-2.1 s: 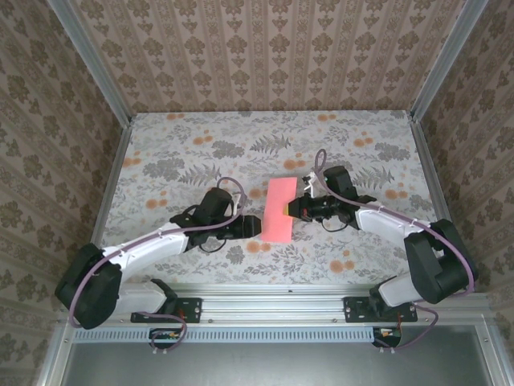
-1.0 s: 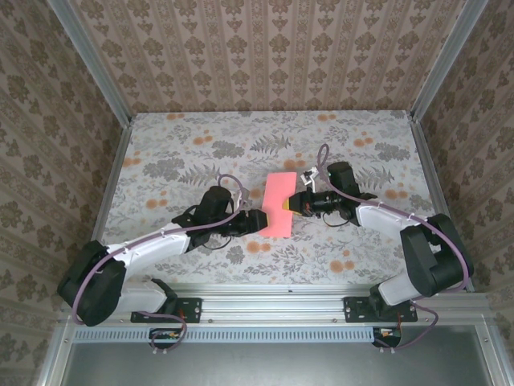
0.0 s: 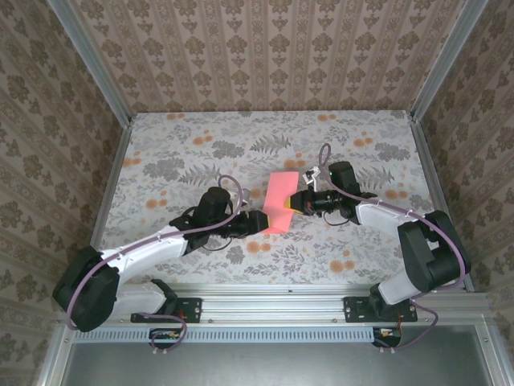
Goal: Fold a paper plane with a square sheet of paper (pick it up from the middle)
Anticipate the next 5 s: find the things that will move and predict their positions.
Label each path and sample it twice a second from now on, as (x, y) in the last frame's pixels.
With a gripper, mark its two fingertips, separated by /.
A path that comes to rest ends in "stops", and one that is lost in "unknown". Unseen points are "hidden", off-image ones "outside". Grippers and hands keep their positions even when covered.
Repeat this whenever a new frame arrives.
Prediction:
pink folded paper: (279, 203) (279, 203) (279, 203) (279, 203) (279, 203) (279, 203) (280, 208) (280, 218) (283, 224) (287, 224) (290, 223)
robot's left gripper: (261, 227)/(270, 223) (261, 225)/(270, 221) (261, 222)/(269, 218) (264, 223)/(270, 220) (261, 220)/(266, 218) (261, 223)/(263, 222) (263, 230)/(263, 230) (263, 239)/(263, 239) (267, 246)/(267, 246) (272, 243)/(272, 243) (274, 243)/(274, 243)
robot's right gripper: (285, 205)/(285, 206) (284, 206)/(285, 206) (284, 206)/(285, 206) (285, 206)/(285, 206) (285, 207)/(285, 207) (285, 206)/(285, 207) (284, 209)/(285, 210) (285, 214)/(289, 217) (290, 215)/(299, 218) (302, 208)/(310, 210) (297, 224)/(300, 225)

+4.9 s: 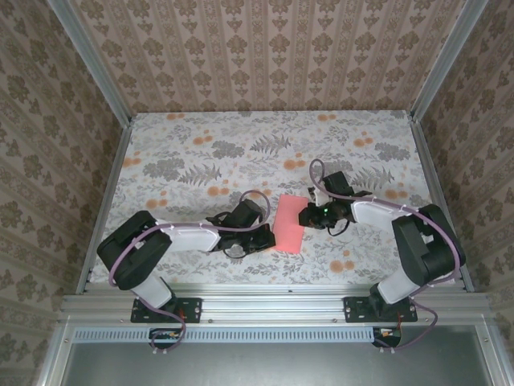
robot's left gripper: (274, 244)/(274, 243) (278, 240)/(279, 239) (285, 236)/(285, 235) (291, 233)/(292, 233) (291, 233)/(292, 233) (291, 232)/(292, 232) (294, 228)/(294, 228) stops

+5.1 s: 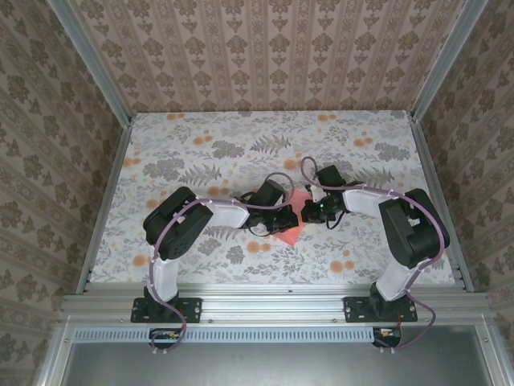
robot's left gripper: (296, 225)/(297, 225) (296, 225)/(302, 222) (297, 223)/(302, 221) (297, 223)/(298, 223) (297, 224)/(297, 223) (297, 224)/(298, 223) (298, 225)/(299, 225) (298, 235)/(298, 235) (297, 239)/(297, 239) (294, 246)/(294, 246) (294, 248)/(294, 248)

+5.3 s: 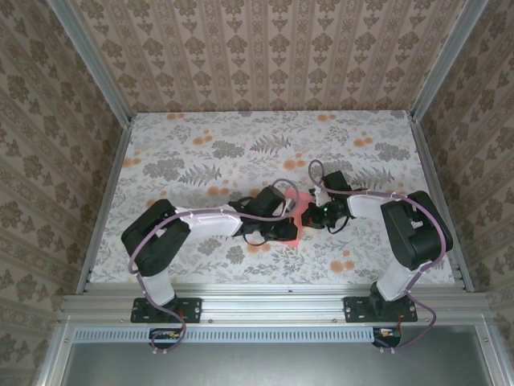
robot's left gripper: (295, 237)/(296, 237) (294, 224)/(295, 224) (291, 226)/(292, 226) (291, 226)/(292, 226) (291, 226)/(291, 226) (291, 226)/(291, 226) (290, 225)/(290, 225) (285, 216)/(285, 216) (279, 208)/(279, 208) (277, 195)/(279, 195) (273, 215)/(283, 214)
robot's right gripper: (301, 224)/(301, 225) (301, 225)/(301, 225) (300, 225)/(300, 225) (300, 218)/(301, 219) (292, 236)/(292, 236) (290, 241)/(291, 241) (290, 241)/(291, 242) (292, 241)/(292, 241) (294, 243)/(294, 243) (292, 234)/(294, 234) (295, 221)/(296, 221)

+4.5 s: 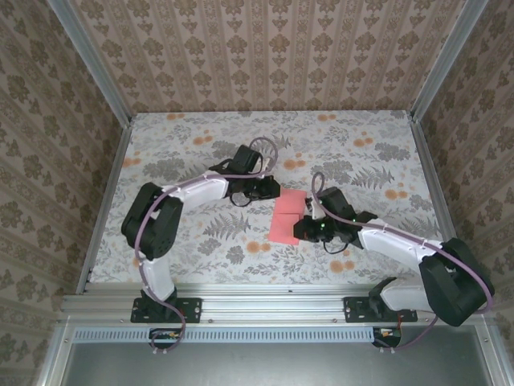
pink folded paper: (288, 216) (288, 216) (288, 216) (287, 216) (286, 216) (282, 212) (276, 206) (272, 201) (276, 196) (280, 192) (280, 190)
robot's left gripper: (277, 195)/(279, 195) (273, 215)/(283, 214) (275, 222)/(285, 221) (275, 222)/(286, 221) (269, 218)/(284, 217) (263, 214)/(276, 209) (267, 203)/(277, 196) (272, 197)/(279, 190) (275, 196)/(280, 191) (276, 197)/(278, 195) (276, 197)/(276, 196)
robot's right gripper: (292, 234)/(294, 234) (295, 221)/(296, 221) (297, 219)/(303, 220) (294, 220)/(301, 222) (289, 222)/(290, 222) (284, 210)/(284, 210) (281, 200)/(281, 200) (280, 195)/(280, 196) (281, 195)/(281, 195) (281, 196)/(281, 196) (287, 195)/(288, 196)

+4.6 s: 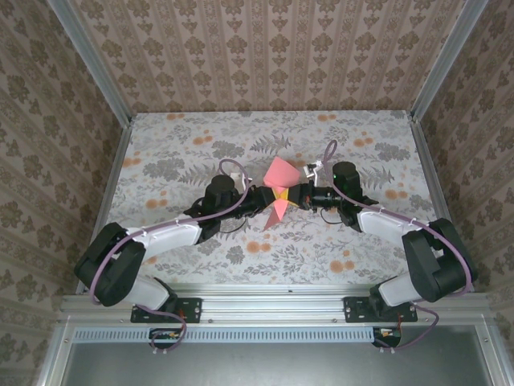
pink folded paper: (280, 191) (280, 190) (280, 189) (284, 190) (281, 193) (285, 198) (305, 196) (325, 195) (328, 198) (307, 208) (293, 211)
robot's left gripper: (276, 197)/(278, 195) (276, 197)/(276, 197) (276, 195)/(277, 195) (284, 193)/(284, 193) (284, 191)/(285, 191) (283, 193)/(284, 192) (278, 193)/(283, 189) (268, 191)/(279, 185) (254, 195)/(266, 188) (232, 205)/(244, 196) (230, 209)/(243, 201)
robot's right gripper: (281, 196)/(281, 196) (288, 194)/(289, 196) (292, 202)/(297, 208) (283, 201)/(288, 210) (284, 199)/(286, 203) (287, 200)/(287, 200) (292, 205)/(292, 205) (317, 206)/(317, 206) (330, 213)/(330, 212) (293, 229)/(298, 226) (274, 230)/(287, 224)

